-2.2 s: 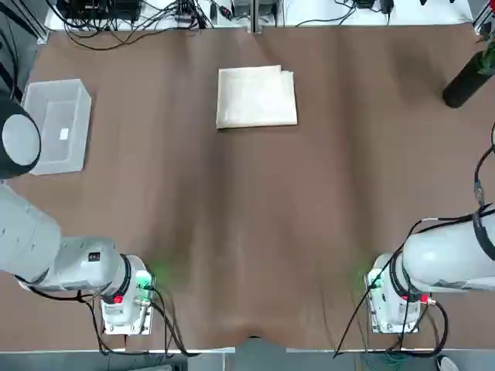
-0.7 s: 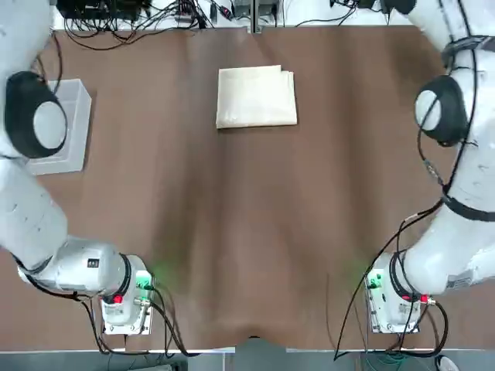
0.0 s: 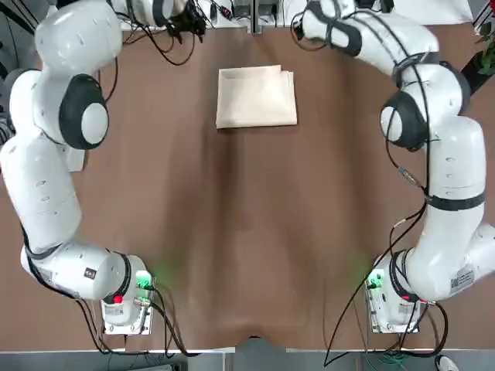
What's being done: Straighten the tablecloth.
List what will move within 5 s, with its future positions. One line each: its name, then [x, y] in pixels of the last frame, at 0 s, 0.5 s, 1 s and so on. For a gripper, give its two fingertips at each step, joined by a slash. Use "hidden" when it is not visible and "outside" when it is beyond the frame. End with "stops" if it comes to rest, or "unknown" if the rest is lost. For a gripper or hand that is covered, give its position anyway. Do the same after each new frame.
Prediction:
left gripper: [202, 42]/[181, 43] [219, 63]/[199, 64] [230, 76]/[212, 77] [231, 78]/[215, 79] [231, 79]/[218, 80] [228, 78]/[221, 79] [227, 77]/[224, 78] [229, 78]/[226, 79] [232, 95]/[229, 96] [234, 113]/[231, 114] [235, 129]/[232, 130]
right gripper: [295, 34]/[308, 40] [290, 53]/[301, 59] [286, 67]/[296, 71] [285, 71]/[295, 75] [285, 75]/[293, 78] stops

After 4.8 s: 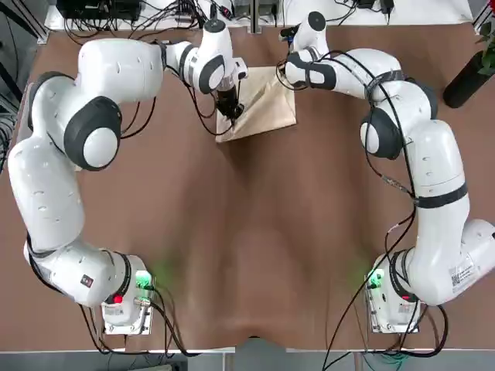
cream tablecloth: [255, 103] [258, 109] [263, 125] [261, 129] stops
left gripper: [234, 123]/[231, 124] [236, 140]/[233, 141] [239, 157]/[234, 157] [241, 163]/[229, 156] [238, 130]/[216, 123] [214, 67]/[191, 66] [179, 36]/[156, 36] [140, 33]/[118, 32] [101, 29]/[79, 28] [97, 25]/[77, 23] [97, 25]/[77, 23]
right gripper: [285, 76]/[292, 79] [285, 76]/[292, 79] [285, 76]/[292, 79] [284, 76]/[292, 79] [284, 72]/[294, 76] [289, 69]/[302, 71] [296, 78]/[311, 77] [292, 98]/[307, 100] [288, 118]/[302, 124] [291, 115]/[303, 121] [288, 102]/[301, 111]

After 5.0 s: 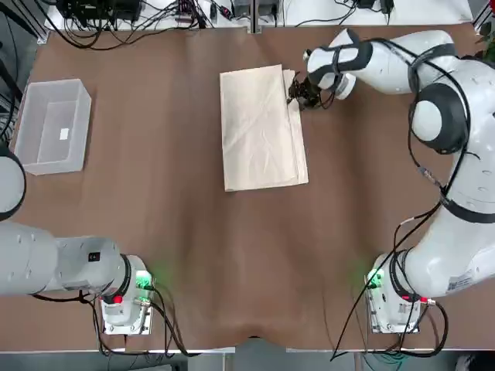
cream tablecloth: [261, 128] [261, 128] [261, 128] [261, 128] [262, 128] [263, 127] [264, 125] [279, 117] [316, 118] [349, 127] [367, 127]
left gripper: [97, 25]/[77, 23] [97, 25]/[77, 23] [97, 25]/[77, 23] [97, 25]/[77, 23] [97, 25]/[77, 23] [97, 25]/[77, 23] [97, 25]/[77, 23] [99, 25]/[79, 23] [108, 23]/[87, 22] stops
right gripper: [288, 102]/[301, 111] [290, 94]/[302, 103] [293, 97]/[303, 107] [291, 103]/[301, 114] [289, 105]/[298, 115] [288, 108]/[294, 114] [287, 110]/[290, 113] [301, 101]/[303, 104] [339, 101]/[341, 104] [370, 107]/[372, 111] [389, 109]/[391, 112]

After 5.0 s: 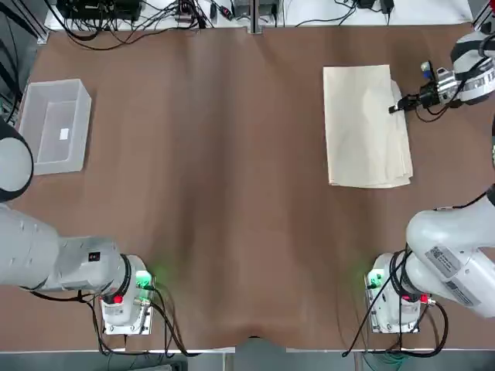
right gripper: [389, 109]/[391, 112] [393, 107]/[394, 110] [398, 102]/[401, 106] [399, 100]/[404, 106] [395, 107]/[401, 113] [394, 109]/[399, 116] [393, 111]/[398, 118] [392, 113]/[396, 117] [392, 115]/[394, 117] [386, 111]/[388, 114] [371, 103]/[373, 106]

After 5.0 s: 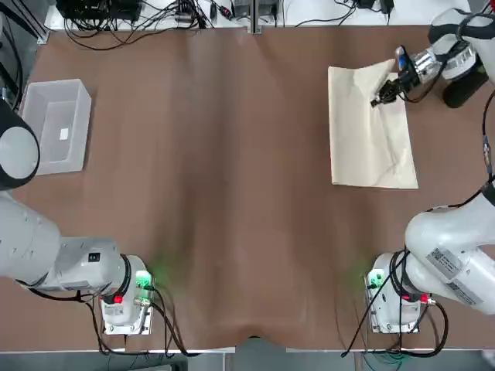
cream tablecloth: [370, 127] [368, 126] [362, 125] [343, 125] [313, 128] [295, 131] stops
right gripper: [371, 103]/[373, 106] [341, 91]/[342, 94] [313, 86]/[314, 89] [285, 89]/[286, 92] [251, 92]/[252, 94] [230, 94]/[239, 104] [240, 76]/[256, 95] [279, 50]/[295, 66] [325, 42]/[345, 46] [377, 21]/[402, 22] [427, 2]/[456, 2]

